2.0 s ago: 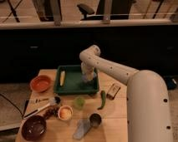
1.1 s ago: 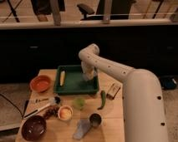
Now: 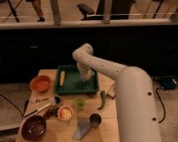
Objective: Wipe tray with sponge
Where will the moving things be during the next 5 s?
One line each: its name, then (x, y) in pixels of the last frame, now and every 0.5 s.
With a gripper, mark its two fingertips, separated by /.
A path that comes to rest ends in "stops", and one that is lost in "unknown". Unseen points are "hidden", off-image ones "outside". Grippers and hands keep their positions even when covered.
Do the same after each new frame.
blue sponge: (87, 76) (86, 77) (86, 78) (87, 79) (87, 80) (86, 79) (85, 80) (86, 79) (87, 78) (88, 81) (88, 83)
robot's right gripper: (83, 76)/(83, 76) (83, 77)/(82, 77) (83, 79)/(83, 78) (84, 79)/(83, 79) (83, 80)/(82, 79) (82, 80)/(81, 79) (82, 80)/(81, 80) (83, 79)/(82, 79) (83, 78)/(82, 77) (79, 83)/(78, 83) (85, 85)/(84, 85)

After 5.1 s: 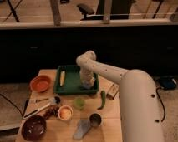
blue sponge: (88, 83) (88, 81) (81, 83) (82, 81) (85, 79) (80, 81) (83, 83) (88, 78) (86, 81) (85, 82) (89, 78)
robot's right gripper: (87, 84)/(86, 83) (86, 80)/(85, 80) (78, 84)/(77, 84) (83, 86)/(82, 85) (84, 79)/(83, 79) (78, 83)/(77, 82) (84, 85)/(84, 85) (86, 78)/(85, 78) (80, 82)/(79, 82) (85, 83)/(84, 83) (87, 78)/(86, 78)

